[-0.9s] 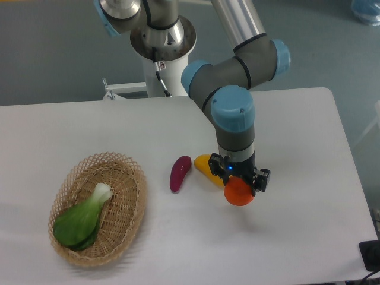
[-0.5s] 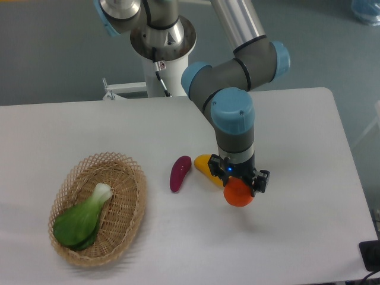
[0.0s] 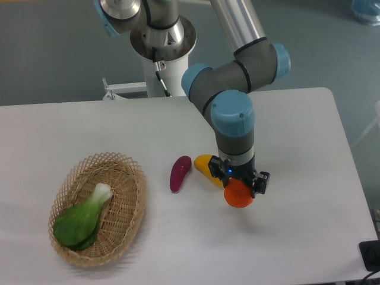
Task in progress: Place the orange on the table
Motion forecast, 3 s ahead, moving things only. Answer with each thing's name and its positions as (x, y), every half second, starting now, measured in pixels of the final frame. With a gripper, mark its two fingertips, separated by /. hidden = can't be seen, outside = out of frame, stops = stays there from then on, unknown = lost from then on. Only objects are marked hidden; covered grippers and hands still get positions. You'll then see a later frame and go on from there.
orange: (239, 194) (227, 199) (217, 204) (214, 209) stops
gripper: (254, 194)/(228, 185) (241, 199)/(216, 190) (230, 205)/(205, 195) (227, 209)/(199, 198) (232, 208)/(199, 199) (267, 199)/(231, 191) (281, 193)/(247, 178)

